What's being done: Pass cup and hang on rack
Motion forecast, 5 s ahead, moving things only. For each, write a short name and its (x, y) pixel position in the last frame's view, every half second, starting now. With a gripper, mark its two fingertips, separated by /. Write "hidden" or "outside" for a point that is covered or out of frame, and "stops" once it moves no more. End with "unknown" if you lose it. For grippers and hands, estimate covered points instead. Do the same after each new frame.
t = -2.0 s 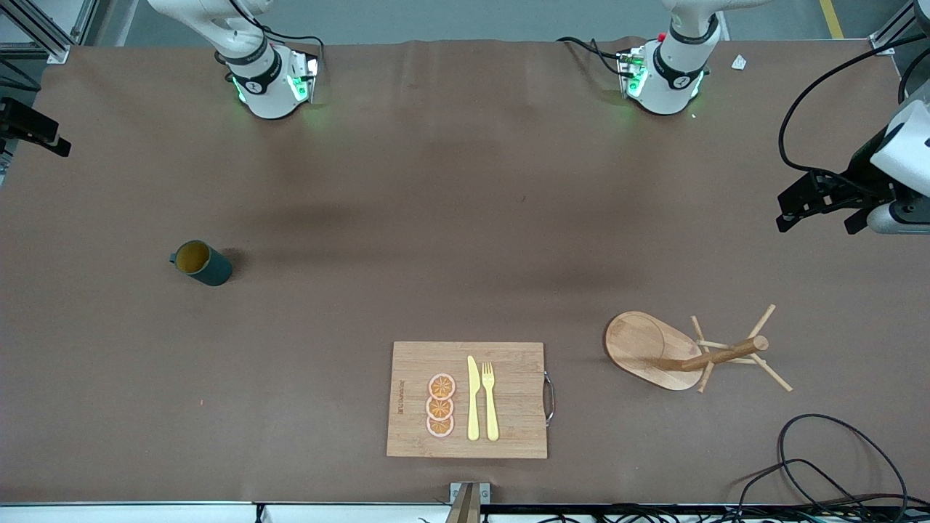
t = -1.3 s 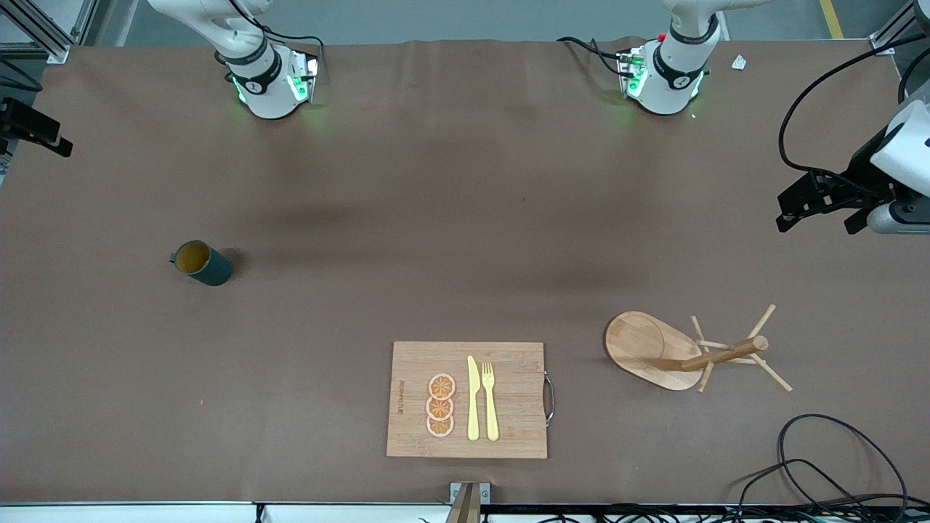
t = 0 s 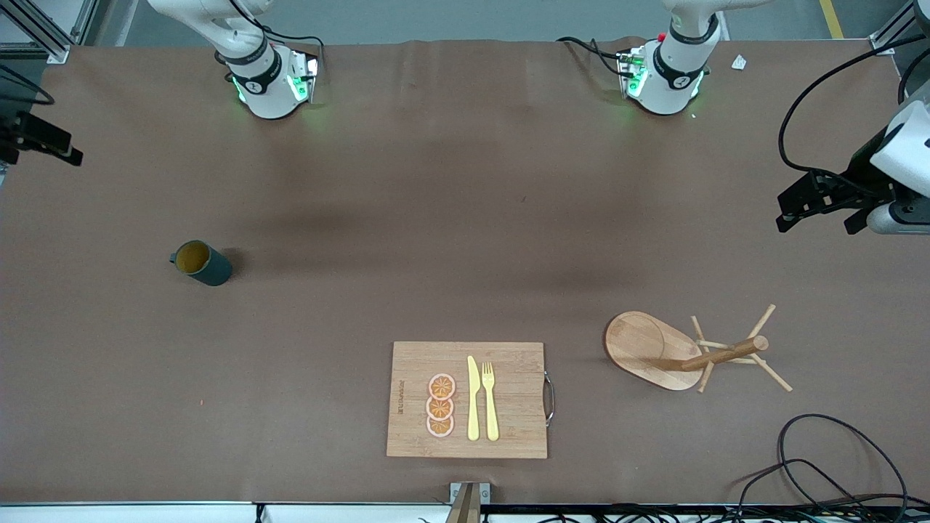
dark teal cup: (202, 263) (202, 263) (203, 263) (205, 263) (226, 259) (250, 254) (325, 246) (405, 248) (455, 252) (478, 252) (486, 251)
robot's right gripper: (19, 158)/(78, 160) (79, 234)/(130, 229) (124, 271)/(166, 256) (157, 281)/(187, 261) (187, 275)/(193, 270) (222, 264)/(223, 263) (308, 253)/(310, 252) (392, 255)/(393, 254) (436, 266)/(437, 266) (461, 263)/(462, 263) (471, 256)/(473, 255)

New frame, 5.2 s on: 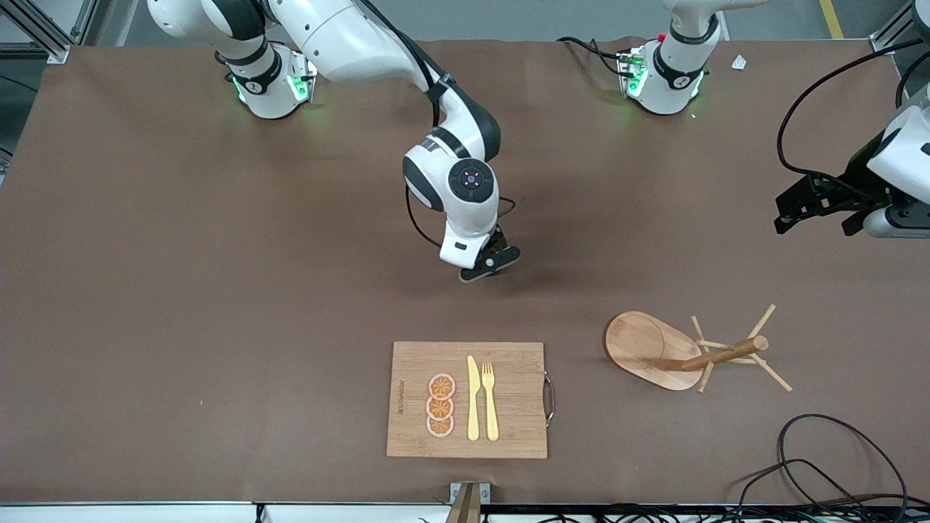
robot's left gripper: (780, 229)/(843, 231) (780, 229)/(843, 231) (761, 228)/(821, 231) (705, 220)/(762, 215) (624, 211)/(678, 199) (537, 215)/(585, 193) (484, 224)/(522, 196) (458, 230)/(489, 204) (457, 241)/(485, 216) (458, 250)/(485, 227) (460, 251)/(485, 230)
robot's right gripper: (470, 257)/(474, 255) (458, 260)/(493, 245) (320, 266)/(368, 262) (162, 273)/(213, 270) (97, 240)/(150, 244) (92, 219)/(145, 221) (84, 208)/(139, 209) (71, 199)/(127, 201) (58, 195)/(116, 197) (32, 176)/(94, 179) (37, 165)/(98, 168)

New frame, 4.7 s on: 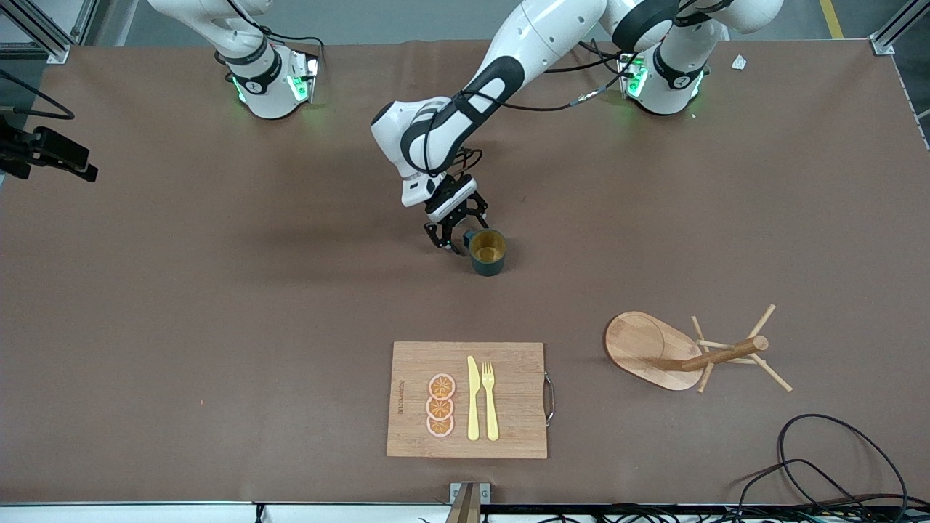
dark teal cup: (487, 251) (487, 251) (484, 254) (480, 262) (491, 268) (500, 281) (525, 287) (587, 292) (622, 302) (653, 313) (685, 324)
robot's left gripper: (458, 251)/(485, 228) (463, 251)/(484, 232) (472, 249)/(478, 243) (459, 254)/(465, 248) (459, 253)/(466, 245) (472, 258)/(478, 250) (501, 266)/(508, 258) (575, 266)/(580, 259) (634, 275)/(637, 267) (666, 296)/(667, 288) (685, 303)/(685, 295)
robot's right gripper: (31, 173)/(93, 175) (36, 165)/(98, 167) (12, 151)/(75, 151) (9, 134)/(73, 134) (2, 136)/(64, 137) (11, 145)/(71, 146) (7, 150)/(67, 151) stops

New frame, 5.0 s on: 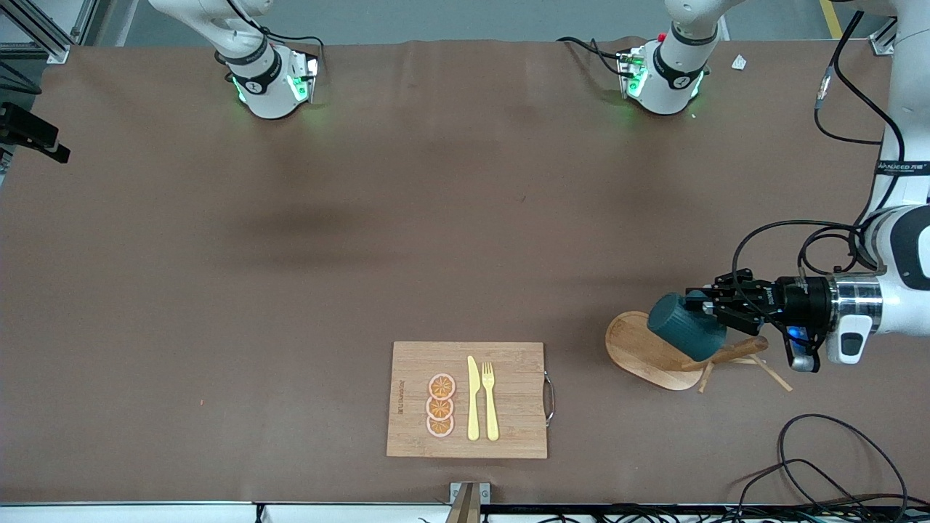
dark teal cup: (687, 325) (692, 330) (697, 334) (700, 340) stops
robot's left gripper: (687, 303)/(687, 295) (702, 309)/(701, 302) (712, 314)/(711, 307) (716, 319)/(712, 304) (749, 326)/(741, 297) (763, 276)/(782, 253) (765, 245)/(819, 239) (777, 242)/(832, 237) (788, 233)/(852, 229) (772, 212)/(838, 209) (781, 205)/(846, 205)

